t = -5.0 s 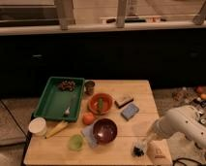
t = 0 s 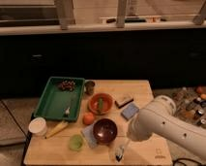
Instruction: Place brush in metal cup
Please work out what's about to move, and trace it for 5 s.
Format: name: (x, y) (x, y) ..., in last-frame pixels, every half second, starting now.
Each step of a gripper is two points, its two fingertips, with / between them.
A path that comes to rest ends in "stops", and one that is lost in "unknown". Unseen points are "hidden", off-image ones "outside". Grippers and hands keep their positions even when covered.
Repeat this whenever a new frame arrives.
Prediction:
white dish brush: (123, 148) (120, 144) (117, 139) (114, 135) (107, 126) (102, 119) (98, 113) (94, 107) (92, 101) (90, 96) (89, 90)
robot's right gripper: (133, 139)/(130, 138) (128, 138)/(125, 137) (126, 135)/(124, 134) (121, 127)/(118, 126) (113, 118)/(110, 117) (107, 112)/(104, 111) (103, 107)/(100, 106) (99, 101)/(96, 100) (96, 95)/(93, 94) (95, 90)/(93, 89) (96, 85)/(94, 84)

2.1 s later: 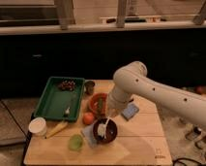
white dish brush: (105, 124) (101, 117) (98, 111) (93, 106) (92, 100) (90, 95) (89, 90) stops
robot's right gripper: (111, 116)/(108, 116) (106, 111)/(104, 111) (102, 106)/(99, 105) (98, 100)/(96, 99) (95, 94)/(93, 93) (95, 89)/(93, 88) (96, 84)/(94, 83) (95, 83)/(93, 82) (95, 88)/(93, 86) (95, 91)/(94, 90) (97, 92)/(95, 90)

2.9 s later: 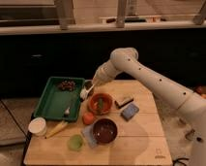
robot's right gripper: (96, 85)/(94, 84) (95, 83)/(94, 82) (95, 88)/(93, 86) (95, 90)/(93, 89) (97, 91)/(95, 89) (97, 91)/(96, 90) (97, 91)/(96, 89) (97, 90)/(96, 88) (96, 91)/(95, 89) (95, 89)/(93, 88) (93, 87)/(91, 85)

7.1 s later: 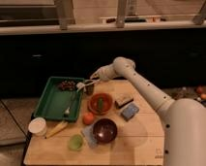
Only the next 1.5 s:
white dish brush: (88, 84) (91, 87) (93, 90) (95, 93)

